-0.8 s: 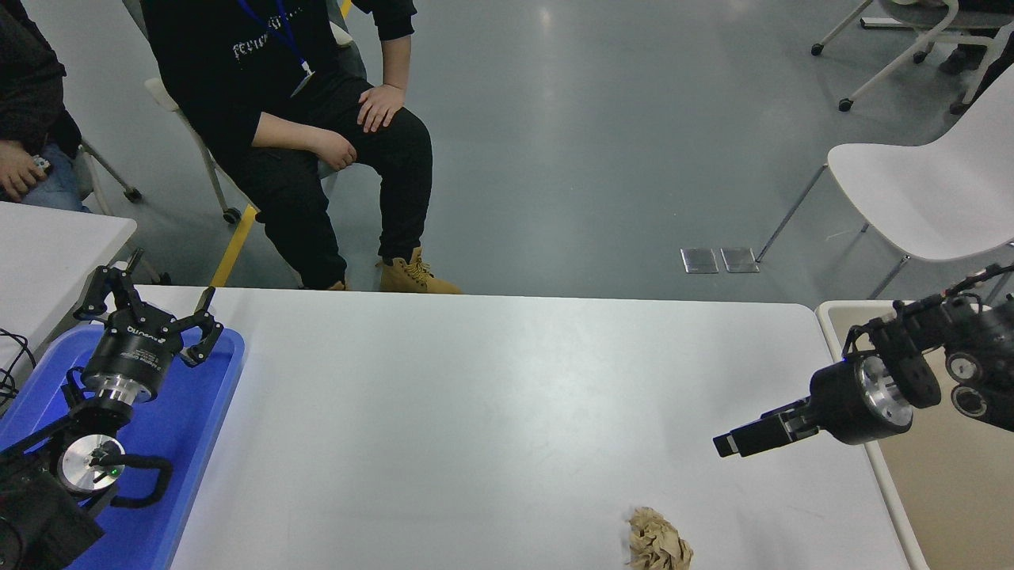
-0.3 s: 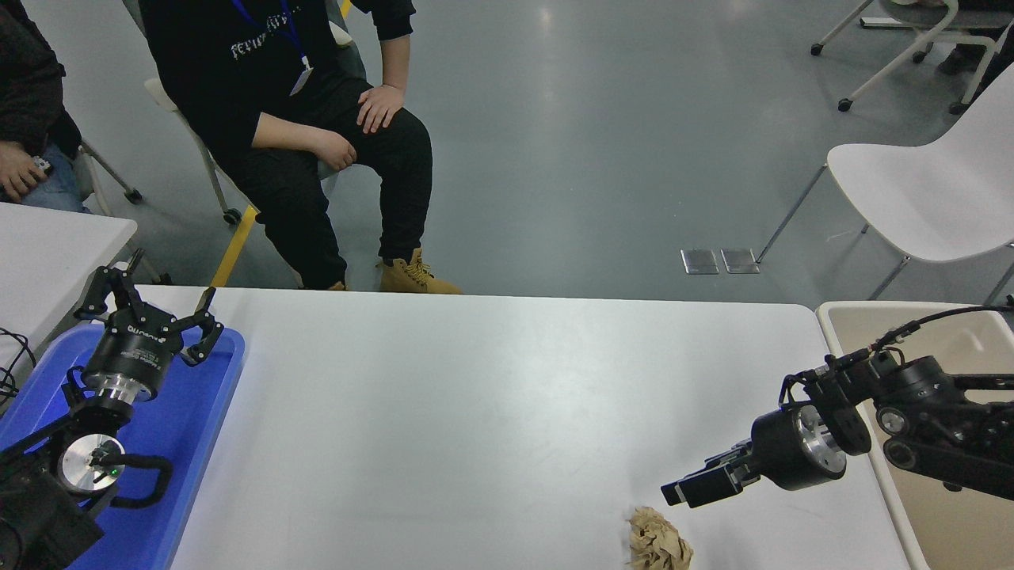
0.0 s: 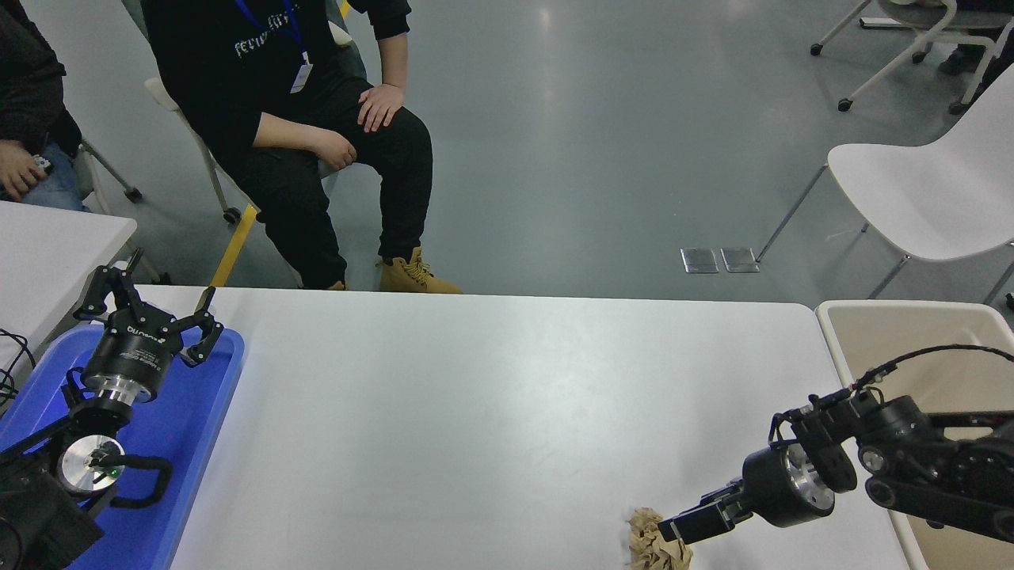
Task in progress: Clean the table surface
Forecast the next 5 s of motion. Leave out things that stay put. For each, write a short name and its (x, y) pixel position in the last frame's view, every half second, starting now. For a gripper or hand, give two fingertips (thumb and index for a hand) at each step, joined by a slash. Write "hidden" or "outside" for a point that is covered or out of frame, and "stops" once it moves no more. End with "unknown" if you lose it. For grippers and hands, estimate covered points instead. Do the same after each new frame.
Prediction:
crumpled brown paper: (657, 541) (657, 541) (657, 541) (657, 541) (653, 530) (650, 438) (671, 302) (728, 201) (858, 181) (982, 211) hidden
hand of person in jeans: (44, 171)/(35, 185) (44, 171)/(35, 185) (44, 171)/(35, 185) (44, 171)/(35, 185) (44, 171)/(35, 185) (35, 147)/(27, 160) (22, 152)/(13, 165) stops
robot's right gripper: (658, 533)/(696, 507) (649, 562)/(688, 537) (633, 562)/(673, 539) (641, 565)/(657, 555) (650, 556)/(650, 556) (638, 478)/(638, 478) (648, 327)/(648, 327) (688, 217)/(688, 217) (827, 183)/(827, 183) (989, 213)/(989, 213) outside

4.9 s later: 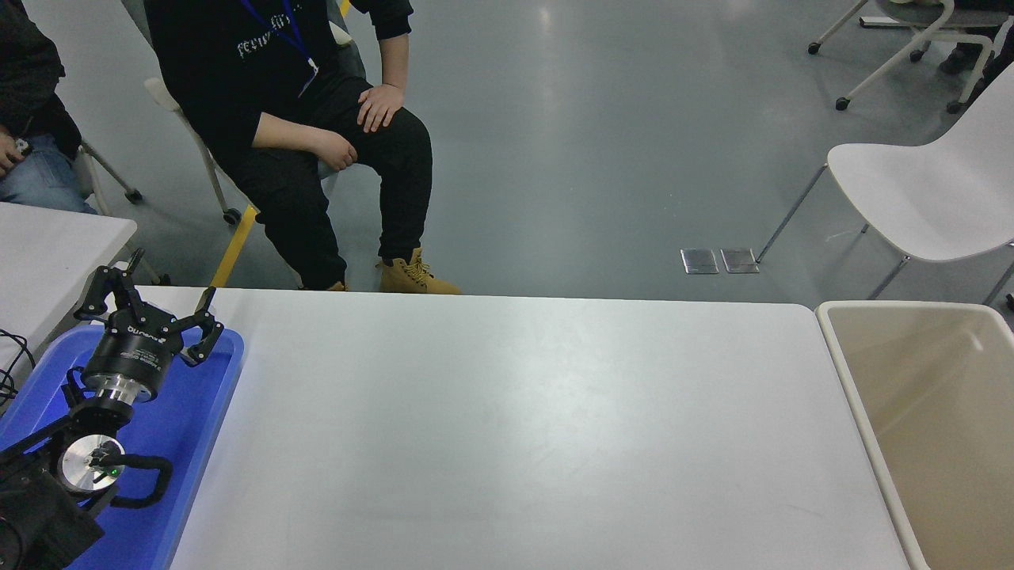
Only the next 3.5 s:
crumpled brown paper: hidden hidden (993, 415) (971, 426) hidden hidden hidden hidden
left hand of person in black sweatshirt: (350, 152)/(353, 161) (350, 152)/(353, 161) (350, 152)/(353, 161) (350, 152)/(353, 161) (350, 152)/(353, 161) (322, 146)/(329, 158) (285, 136)/(298, 148) (272, 132)/(287, 142)
right hand of person in black sweatshirt: (360, 100)/(358, 125) (360, 100)/(359, 125) (360, 100)/(358, 125) (360, 100)/(358, 125) (361, 100)/(359, 125) (340, 137)/(345, 156) (323, 163)/(332, 176) (327, 171)/(336, 185)
robot's right gripper: outside outside (984, 410)/(984, 410) (953, 418)/(965, 434) (949, 403)/(989, 459) (960, 374)/(990, 432) (1012, 223)/(981, 284) (994, 126)/(918, 176)

